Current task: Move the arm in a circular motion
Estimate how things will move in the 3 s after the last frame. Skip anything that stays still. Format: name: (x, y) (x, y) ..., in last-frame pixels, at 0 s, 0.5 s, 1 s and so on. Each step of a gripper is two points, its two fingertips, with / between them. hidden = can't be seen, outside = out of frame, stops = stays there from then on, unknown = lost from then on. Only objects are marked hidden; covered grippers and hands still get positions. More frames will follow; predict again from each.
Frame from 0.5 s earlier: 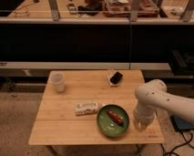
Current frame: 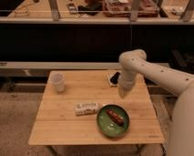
robot's right gripper: (121, 96)/(120, 96) (76, 84)/(75, 84) (62, 98)/(61, 98) (95, 120)/(94, 120) (123, 114)/(122, 114) (115, 89)/(114, 89) (93, 79)/(92, 79)

